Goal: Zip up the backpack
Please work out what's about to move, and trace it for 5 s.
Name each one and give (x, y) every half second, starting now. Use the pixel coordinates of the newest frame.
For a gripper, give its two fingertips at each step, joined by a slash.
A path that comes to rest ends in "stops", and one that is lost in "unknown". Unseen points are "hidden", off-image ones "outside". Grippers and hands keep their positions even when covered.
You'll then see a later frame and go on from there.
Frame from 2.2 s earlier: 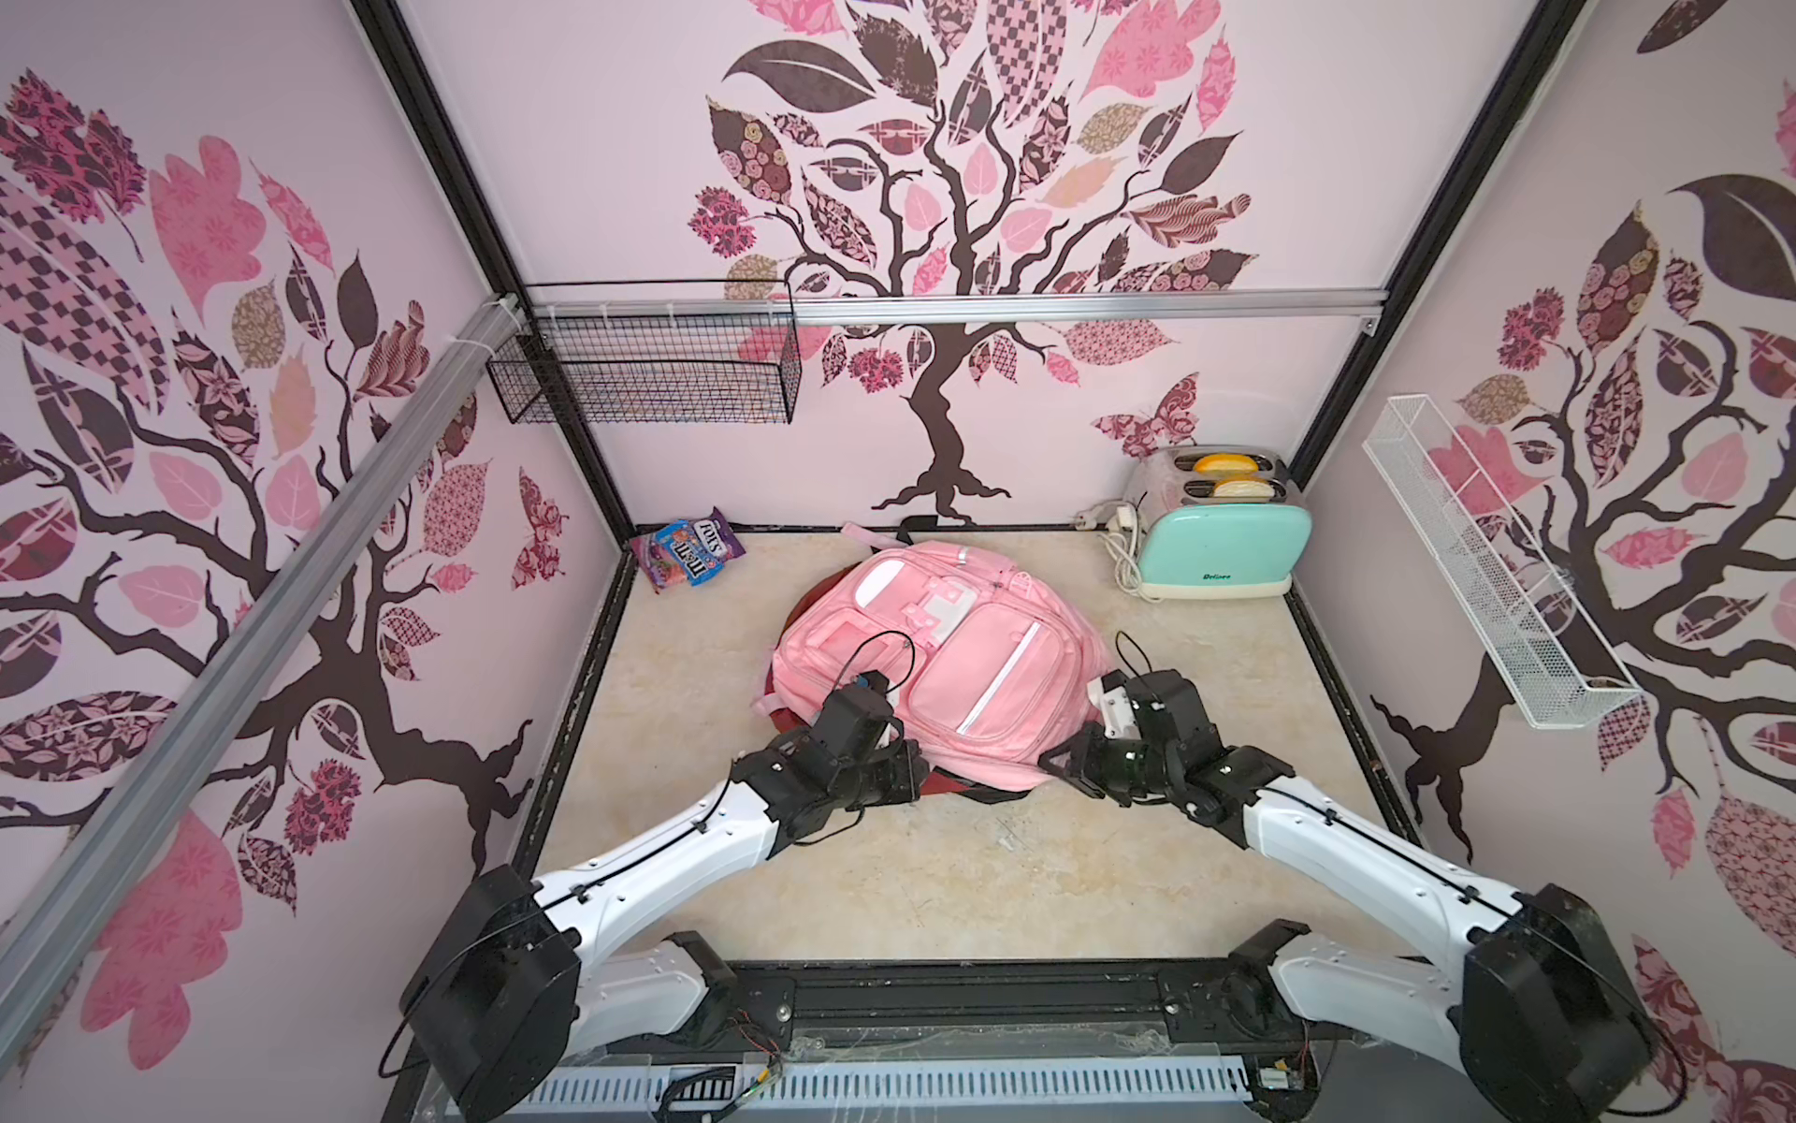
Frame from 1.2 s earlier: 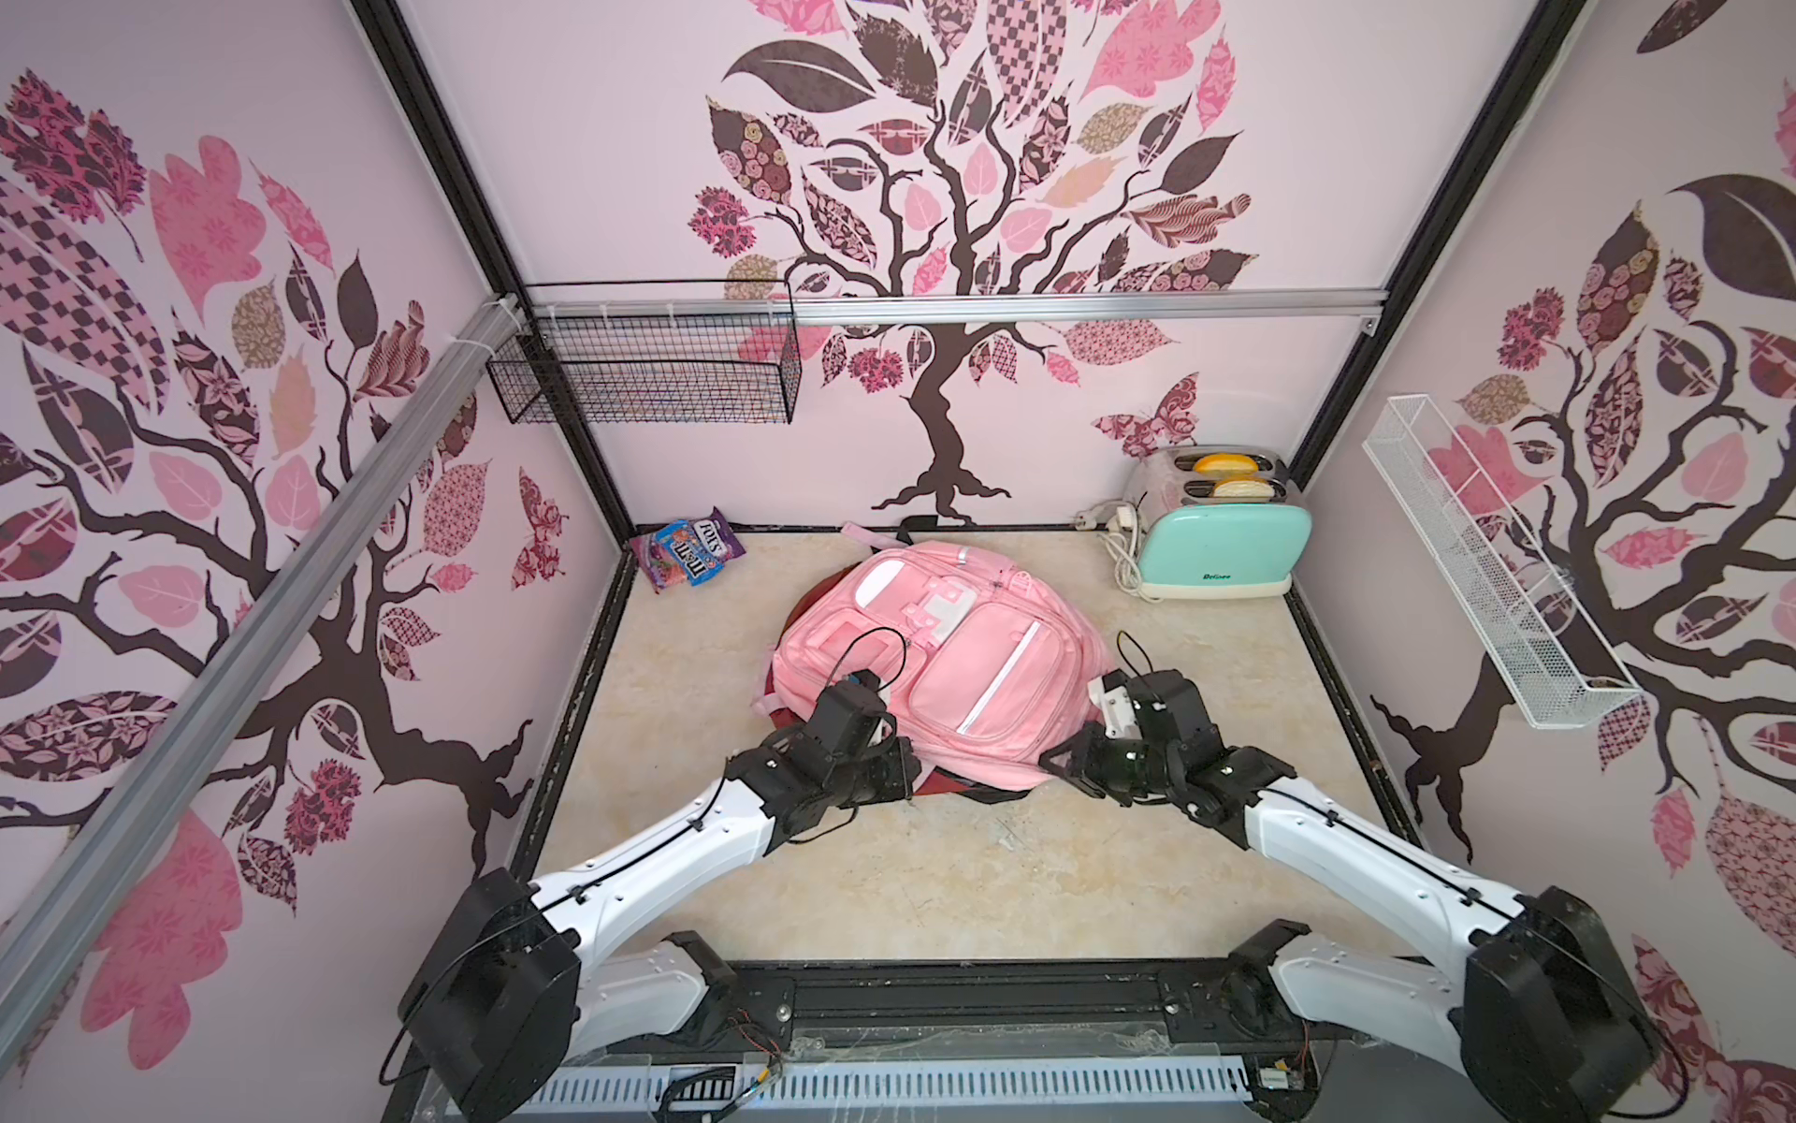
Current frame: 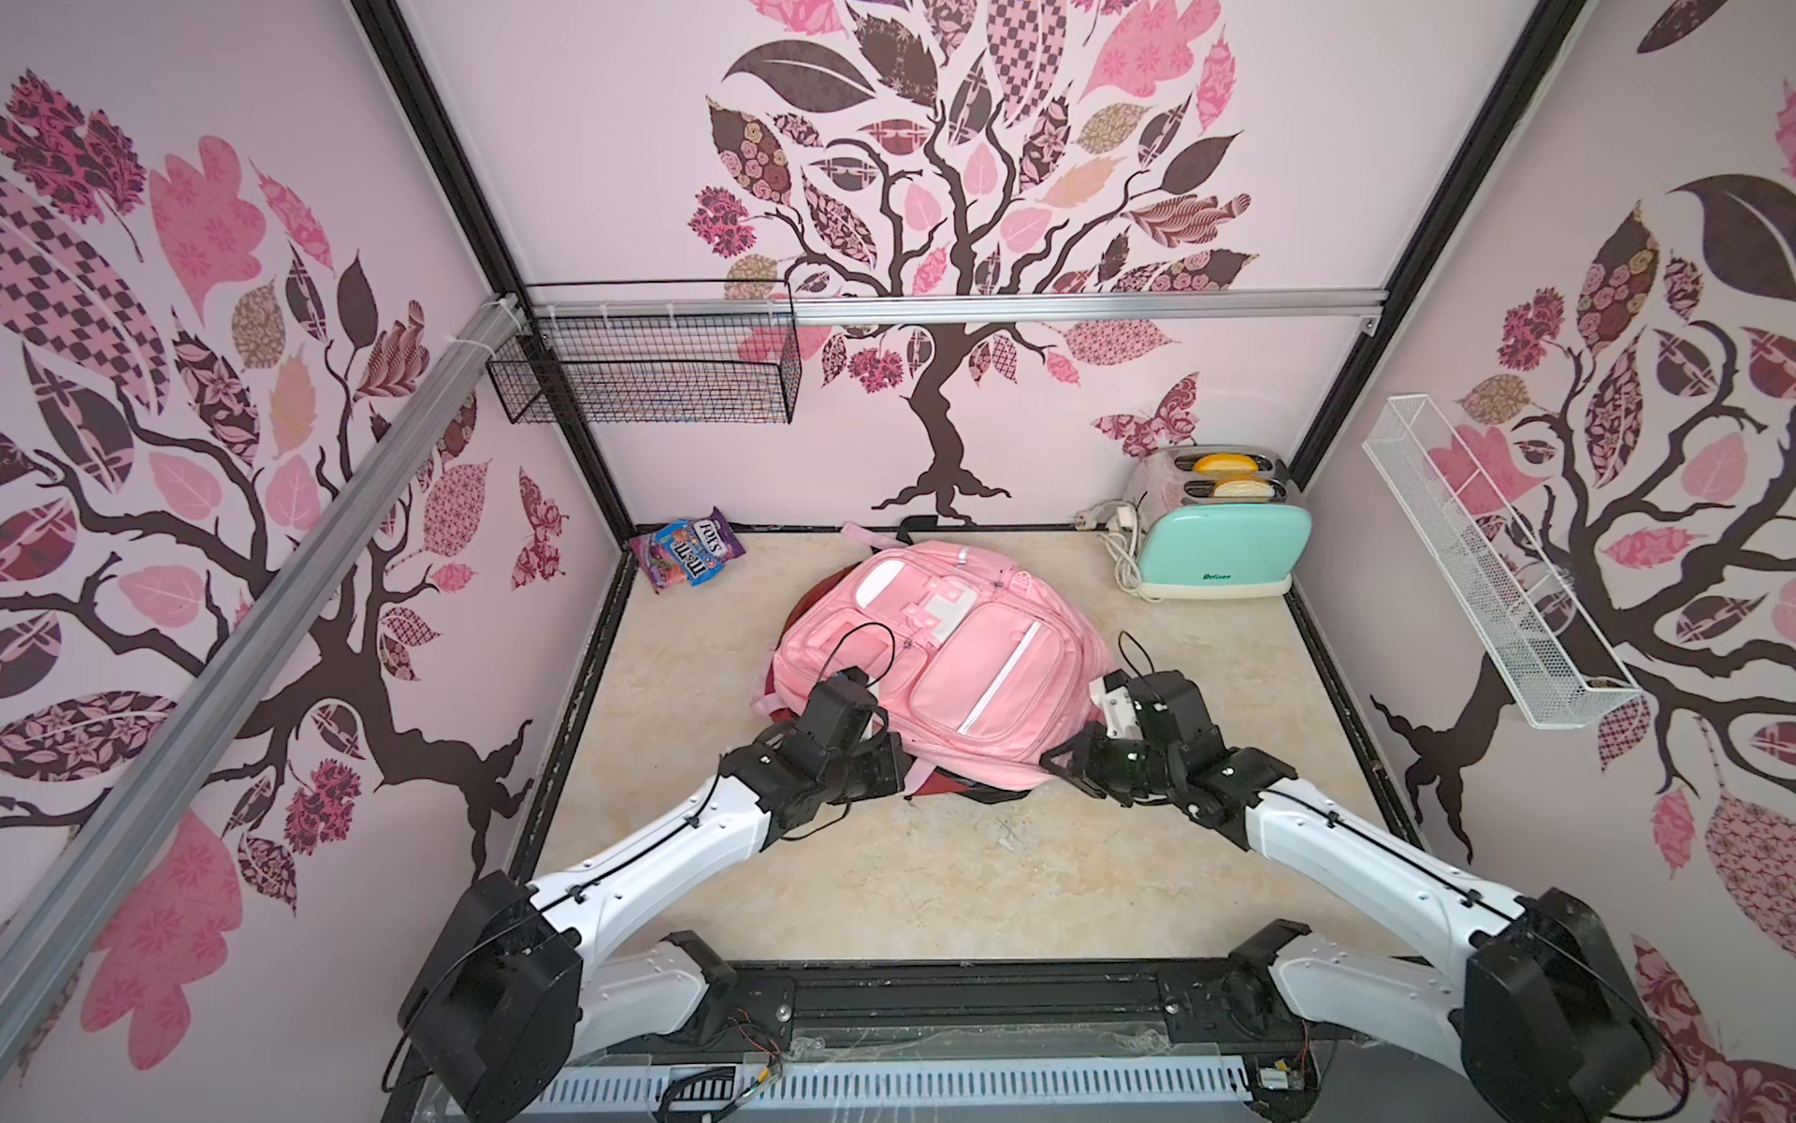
robot's left gripper: (901, 762)/(906, 761) (899, 762)/(903, 761) (893, 760)/(897, 759) (890, 759)/(895, 758) (892, 754)/(897, 753) (892, 735)/(896, 734) (835, 726)/(901, 705) (779, 680)/(853, 656) (751, 686)/(829, 689) (646, 657)/(726, 642) (692, 681)/(761, 676)
robot's right gripper: (1042, 760)/(1045, 761) (1043, 759)/(1045, 761) (1043, 759)/(1046, 761) (1044, 758)/(1046, 760) (1044, 753)/(1047, 755) (1043, 726)/(1045, 728) (1044, 668)/(1093, 697) (1148, 616)/(1221, 639) (1134, 648)/(1208, 650) (1168, 658)/(1241, 665) (1186, 674)/(1257, 686)

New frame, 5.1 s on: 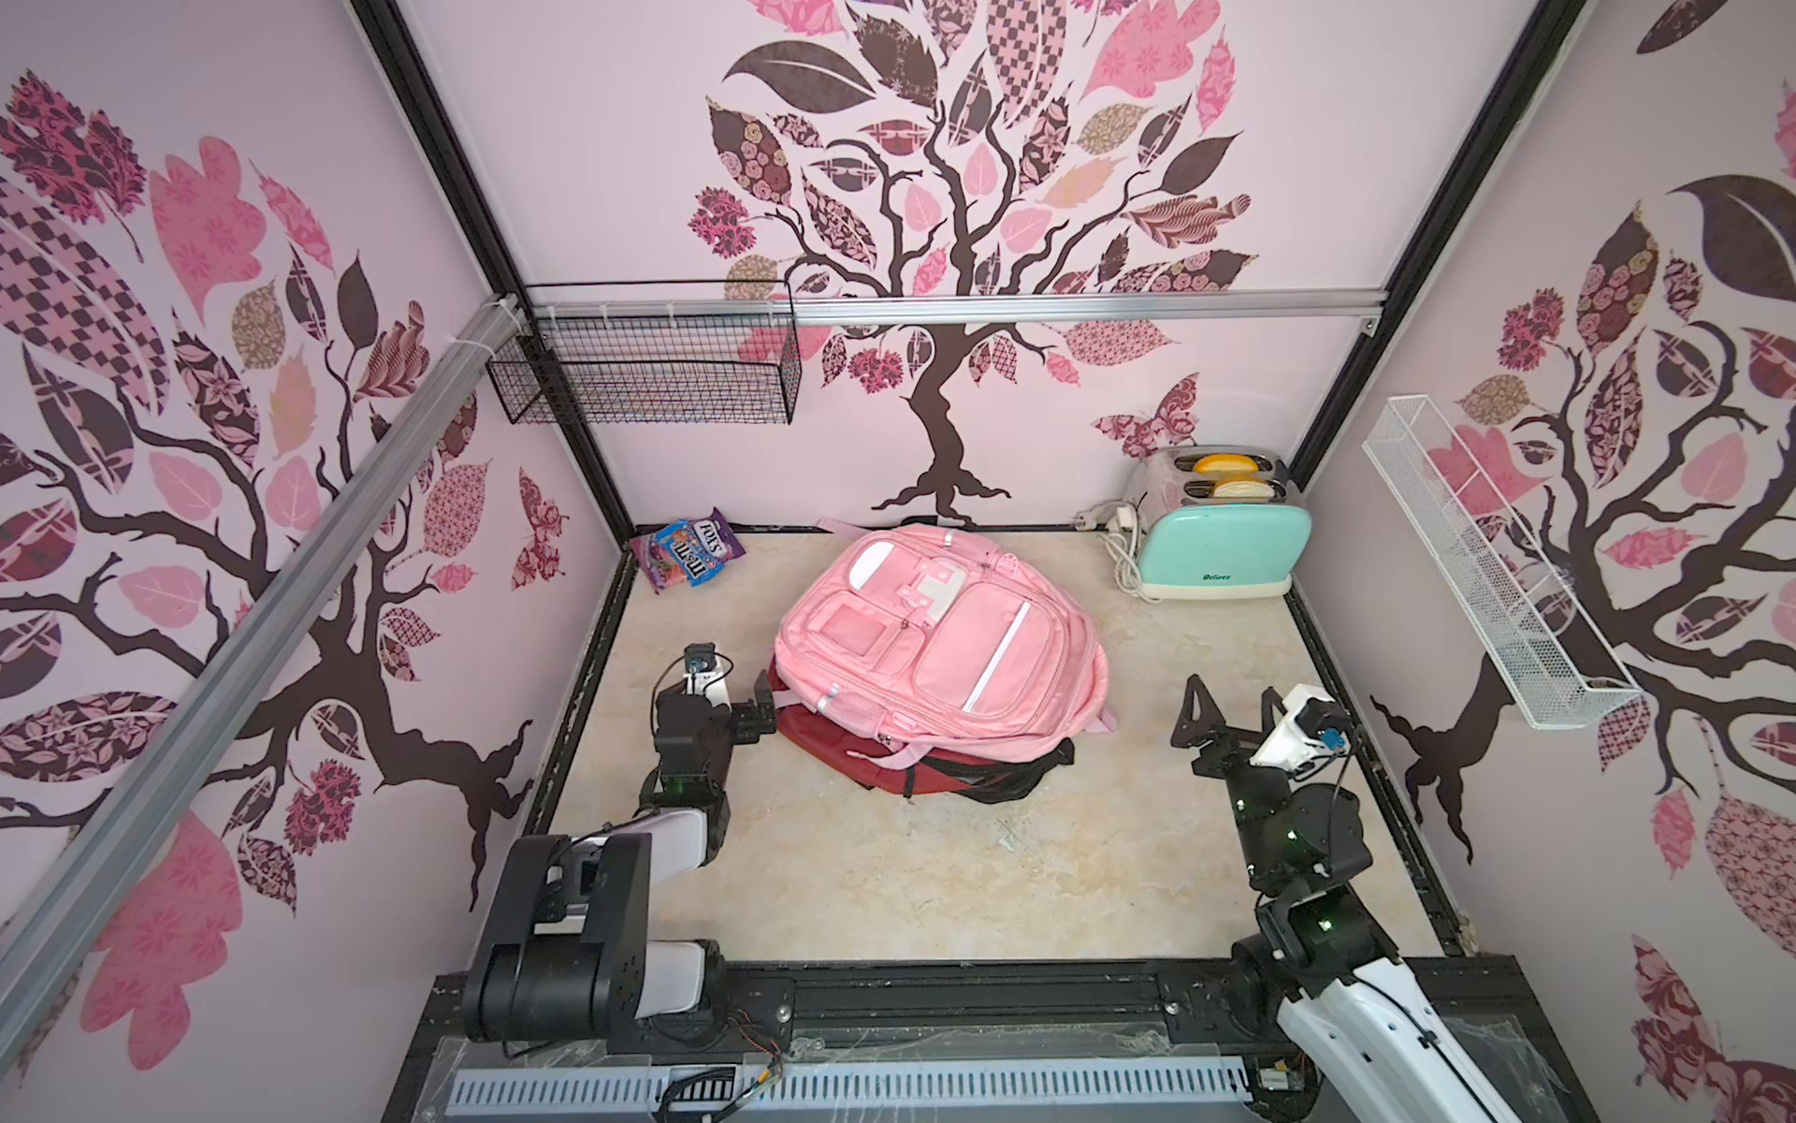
robot's right gripper: (1192, 677)/(1263, 690) (1237, 689)/(1311, 710) (1229, 694)/(1308, 720) (1175, 697)/(1248, 713) (1147, 655)/(1218, 661) stops

